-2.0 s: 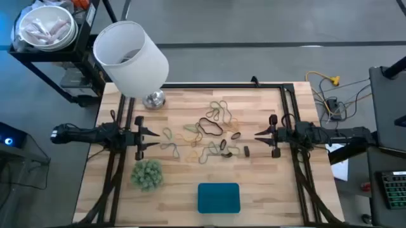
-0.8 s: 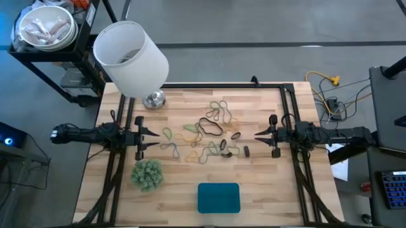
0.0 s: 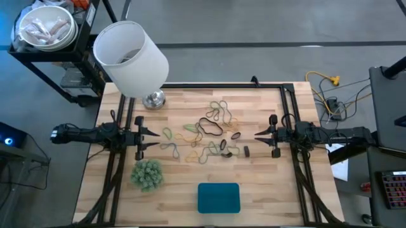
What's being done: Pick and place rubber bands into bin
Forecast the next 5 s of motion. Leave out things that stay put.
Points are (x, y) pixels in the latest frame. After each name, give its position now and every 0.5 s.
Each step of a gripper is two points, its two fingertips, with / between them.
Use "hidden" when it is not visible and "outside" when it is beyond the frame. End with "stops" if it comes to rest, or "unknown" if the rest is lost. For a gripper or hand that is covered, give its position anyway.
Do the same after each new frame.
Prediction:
robot's left gripper: (162, 139)/(161, 144) (162, 139)/(162, 144) (158, 132)/(159, 138) (146, 122)/(147, 129) (154, 121)/(155, 127) (169, 117)/(171, 123) (179, 111)/(181, 117) (181, 108)/(184, 113) (183, 112)/(186, 117) (183, 112)/(186, 118) (183, 116)/(186, 122)
robot's right gripper: (254, 138)/(254, 135) (254, 138)/(254, 135) (254, 138)/(254, 135) (258, 131)/(258, 128) (259, 127)/(259, 124) (252, 119)/(253, 117) (243, 131)/(243, 129) (240, 141)/(240, 139) (236, 140)/(236, 137) stops

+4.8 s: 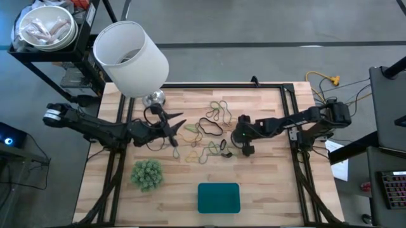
small black rubber band: hidden hidden (232, 182) (224, 192) (221, 196) stops
wide green rubber band: (191, 129) (191, 129) (191, 129) (191, 129) (191, 129) (191, 129) (191, 129) (191, 129) (191, 129) (193, 131) (198, 142)
robot's left gripper: (183, 114)/(186, 119) (183, 117)/(185, 123) (183, 117)/(186, 123) (183, 117)/(186, 123) (183, 118)/(186, 123) (182, 129)/(183, 134) (189, 122)/(190, 127) (191, 122)/(191, 126) (191, 123)/(191, 127) (192, 124)/(192, 124) (201, 145)/(201, 145)
robot's right gripper: (237, 136)/(237, 136) (235, 149)/(235, 149) (234, 182)/(234, 182) (226, 193)/(226, 193) (223, 197)/(222, 194) (227, 177)/(225, 173) (234, 170)/(233, 167) (234, 170)/(233, 167) (234, 170)/(233, 167) (234, 169)/(234, 166) (239, 156)/(239, 153)

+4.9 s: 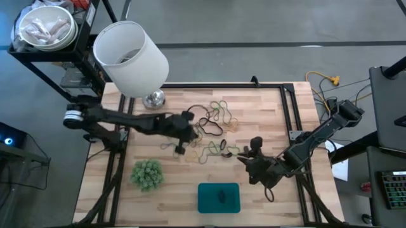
wide green rubber band: (197, 137) (205, 164) (213, 192) (215, 193) stops
wide black rubber band: (247, 151) (247, 151) (247, 151) (247, 151) (247, 151) (247, 151) (247, 151) (246, 151) (246, 150) (244, 148) (236, 167)
robot's left gripper: (199, 138)/(199, 138) (208, 170)/(208, 170) (217, 189)/(217, 189) (216, 191)/(216, 191) (218, 189)/(215, 192) (217, 163)/(214, 167) (203, 152)/(201, 156) (200, 149)/(199, 154) stops
robot's right gripper: (238, 157)/(238, 154) (241, 152)/(242, 149) (243, 151)/(244, 148) (243, 150)/(244, 148) (244, 153)/(244, 150) (250, 155)/(250, 153) (249, 154)/(251, 150) (247, 158)/(249, 150) (246, 153)/(247, 148) (243, 150)/(243, 149) (235, 169)/(235, 169)

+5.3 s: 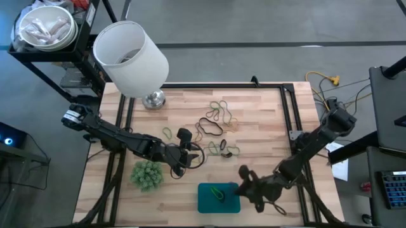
wide black rubber band: (233, 187) (224, 193) (216, 194) (205, 192) stops
robot's left gripper: (200, 149)/(199, 154) (200, 149)/(199, 154) (199, 149)/(198, 154) (187, 138)/(186, 142) (173, 129)/(174, 132) (170, 131)/(172, 135) (171, 132)/(173, 136) (171, 135)/(173, 138) (170, 137)/(170, 138) (174, 137)/(174, 137) (191, 145)/(191, 145)
robot's right gripper: (232, 193)/(232, 193) (226, 198)/(226, 197) (228, 201)/(226, 197) (232, 188)/(230, 184) (235, 185)/(234, 182) stops

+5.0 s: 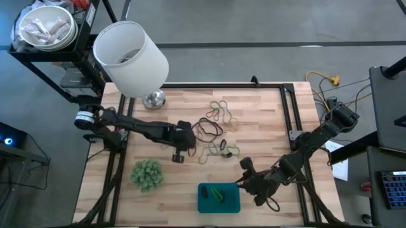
small green rubber band: hidden hidden (200, 154) hidden (216, 187) (218, 195) stops
thin yellow rubber band: (190, 141) (192, 143) hidden (195, 149) stops
robot's left gripper: (191, 145)/(191, 145) (193, 141)/(193, 141) (202, 154)/(202, 154) (207, 177)/(207, 177) (215, 190)/(215, 190) (216, 196)/(216, 196) (216, 194)/(216, 194) (218, 192)/(213, 196) (213, 150)/(211, 155) (191, 137)/(190, 143) (185, 134)/(185, 140)
robot's right gripper: (236, 185)/(235, 182) (236, 181)/(236, 178) (236, 181)/(236, 178) (236, 181)/(236, 178) (236, 180)/(236, 178) (237, 179)/(237, 177) (237, 179)/(237, 176) (237, 179)/(237, 176) (234, 158)/(234, 156) (226, 147)/(225, 145) (224, 148)/(224, 146)

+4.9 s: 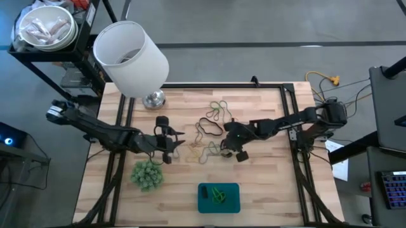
small black rubber band: (223, 144) (223, 144) (223, 144) (223, 145) (224, 142) (225, 147) (229, 171) (228, 187) (227, 189) (227, 191) (227, 193)
robot's left gripper: (184, 134)/(185, 139) (185, 134)/(185, 140) (185, 135)/(186, 141) (185, 135)/(186, 141) (185, 135)/(186, 141) (185, 135)/(186, 141) (186, 135)/(186, 141) (186, 135)/(186, 141) (186, 136)/(186, 142) (186, 136)/(186, 141) (184, 145)/(184, 151)
robot's right gripper: (224, 148)/(224, 146) (224, 146)/(223, 144) (224, 147)/(224, 145) (225, 147)/(224, 145) (224, 142)/(224, 142) (225, 145)/(225, 145) (231, 177)/(231, 177) (227, 190)/(227, 190) (227, 190)/(227, 190) (228, 193)/(227, 192) (230, 189)/(227, 185)

